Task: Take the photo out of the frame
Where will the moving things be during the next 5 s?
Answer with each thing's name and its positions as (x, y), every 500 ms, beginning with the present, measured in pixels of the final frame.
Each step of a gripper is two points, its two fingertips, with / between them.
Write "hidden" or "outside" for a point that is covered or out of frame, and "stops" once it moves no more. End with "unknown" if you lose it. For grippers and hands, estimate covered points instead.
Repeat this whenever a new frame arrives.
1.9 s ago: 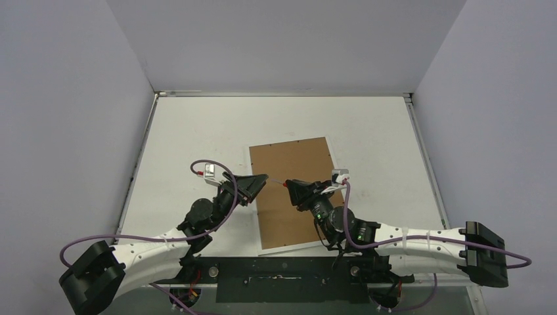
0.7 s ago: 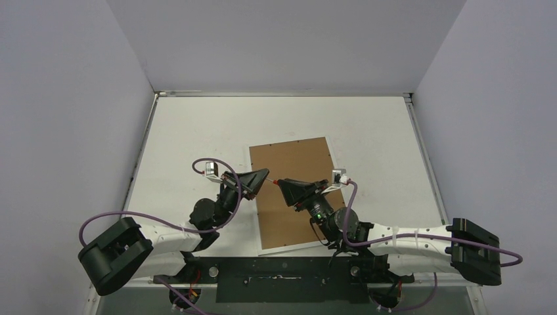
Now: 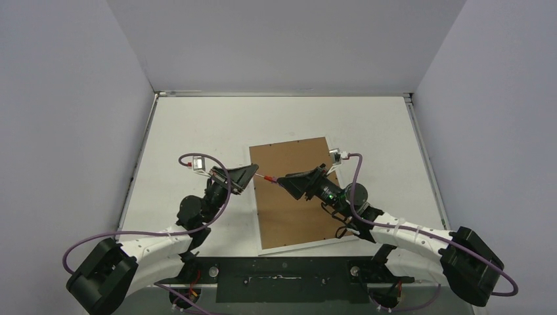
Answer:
red-handled screwdriver: (272, 179) (271, 181) (269, 180) (267, 179) (271, 177) (281, 171) (283, 174) (283, 184) (278, 181) (275, 180) (272, 179)
robot's left gripper: (256, 164)/(256, 164) (257, 165)/(257, 165) (255, 165)/(255, 165) (253, 164)/(253, 164) (253, 165)/(252, 164) (237, 189)/(243, 181) (236, 202)/(250, 195) (241, 206)/(253, 202) (250, 201)/(254, 199) stops
robot's right gripper: (278, 179)/(285, 175) (273, 183)/(275, 181) (274, 181)/(275, 178) (271, 185)/(272, 183) (271, 183)/(272, 182) (288, 171)/(289, 171) (286, 172)/(289, 172) (287, 183)/(289, 183) (281, 180)/(283, 179) (276, 180)/(278, 179) (274, 180)/(276, 179)

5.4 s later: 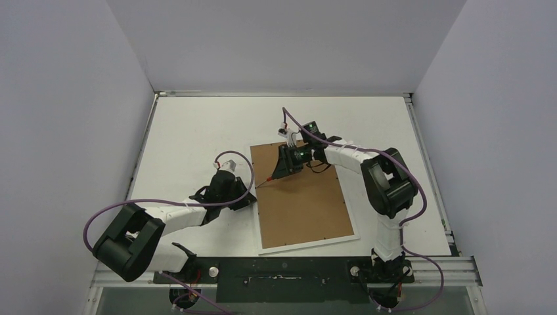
red-handled screwdriver: (270, 178) (263, 177) (256, 175) (262, 165) (268, 153) (270, 153) (272, 155) stops
robot's left gripper: (254, 200)/(255, 199) (254, 199)/(256, 199) (254, 199)/(255, 199) (253, 199)/(253, 199) (245, 194)/(249, 191) (244, 185)/(251, 181) (247, 181)/(251, 179) (249, 179)/(251, 178) (250, 178)/(251, 177) stops
robot's right gripper: (272, 178)/(274, 177) (255, 173)/(258, 171) (251, 177)/(254, 174) (274, 157)/(278, 157) (271, 147)/(273, 147) (275, 149)/(277, 149) (274, 151)/(275, 151) (273, 153)/(275, 153) stops

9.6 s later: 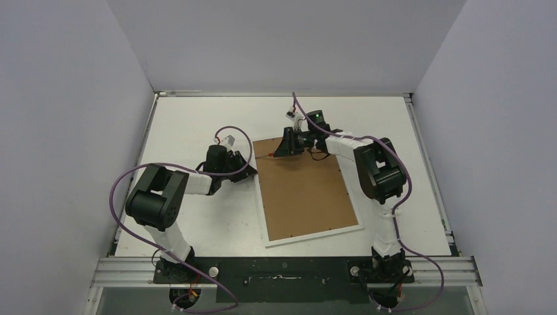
red-handled screwdriver: (272, 155) (267, 160) (266, 161) (263, 160) (260, 160) (259, 161) (270, 160) (283, 163) (275, 182) (278, 178) (267, 194)
robot's left gripper: (255, 172)/(256, 172) (254, 171)/(255, 171) (254, 171)/(255, 171) (254, 171)/(255, 171) (254, 171)/(255, 171) (254, 172)/(255, 171) (251, 178)/(255, 176) (248, 177)/(254, 173) (268, 176)/(272, 174) (263, 173)/(265, 171) (268, 173)/(270, 172)
robot's right gripper: (273, 155)/(275, 155) (267, 165)/(270, 164) (265, 167)/(268, 166) (262, 168)/(265, 166) (260, 170)/(263, 168) (260, 170)/(263, 167) (262, 172)/(265, 170) (290, 173)/(293, 172) (272, 192)/(274, 190) (276, 188)/(278, 186) (266, 205)/(268, 202)

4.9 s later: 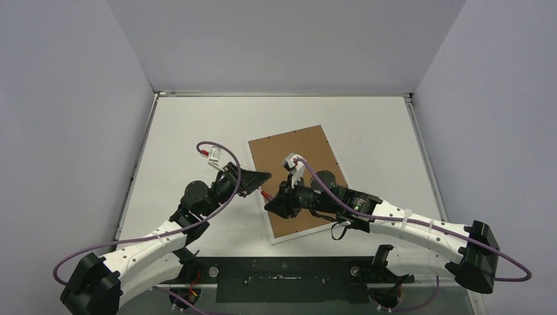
red-handled screwdriver: (266, 195) (270, 188) (265, 185) (263, 181) (262, 178) (262, 177) (262, 177) (266, 178) (303, 178) (322, 181) (323, 183)
robot's left gripper: (268, 173)/(270, 172) (267, 173)/(267, 173) (262, 172)/(262, 172) (259, 164)/(259, 164) (257, 164)/(257, 164) (257, 163)/(257, 163) (256, 163)/(256, 163) (255, 166)/(255, 166) (246, 198)/(258, 194) (252, 203)/(268, 199) (251, 195)/(265, 191)
robot's right gripper: (265, 206)/(267, 203) (268, 198)/(270, 196) (273, 198)/(285, 191) (268, 186)/(275, 180) (269, 180)/(271, 177) (267, 180)/(268, 177) (266, 181)/(267, 179) (267, 182)/(268, 180) (311, 175)/(314, 175) (324, 185)/(328, 186) (324, 187)/(328, 187)

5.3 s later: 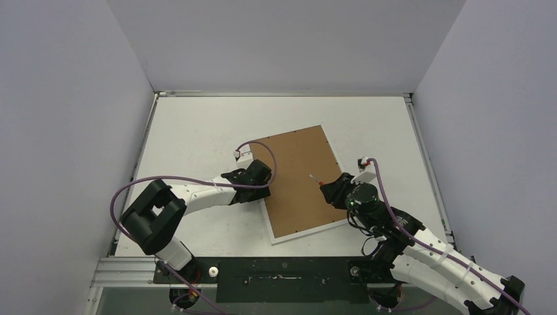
white picture frame with brown backing: (300, 178) (300, 178) (301, 183) (301, 191) (301, 195) (301, 195) (301, 195) (299, 190) (296, 186) (293, 185) (290, 184)
red-handled screwdriver: (321, 184) (321, 184) (311, 183) (290, 173) (277, 167) (271, 167) (266, 167) (259, 169) (253, 173) (258, 172) (264, 172)
robot's left gripper: (253, 194)/(265, 191) (260, 191)/(262, 191) (260, 194)/(262, 194) (258, 208)/(260, 207) (254, 211)/(255, 210) (255, 209)/(255, 209) (255, 208)/(255, 208) (254, 208)/(254, 208) (253, 208)/(253, 208) (252, 210)/(252, 210) (247, 215)/(247, 214)
robot's right gripper: (322, 186)/(326, 187) (322, 186)/(326, 187) (313, 189)/(317, 189) (294, 174)/(297, 174) (274, 163)/(277, 163) (271, 166)/(273, 166) (268, 166)/(270, 167) (260, 166)/(262, 166) (251, 178)/(254, 176) (246, 185)/(249, 182) (249, 185)/(252, 182)

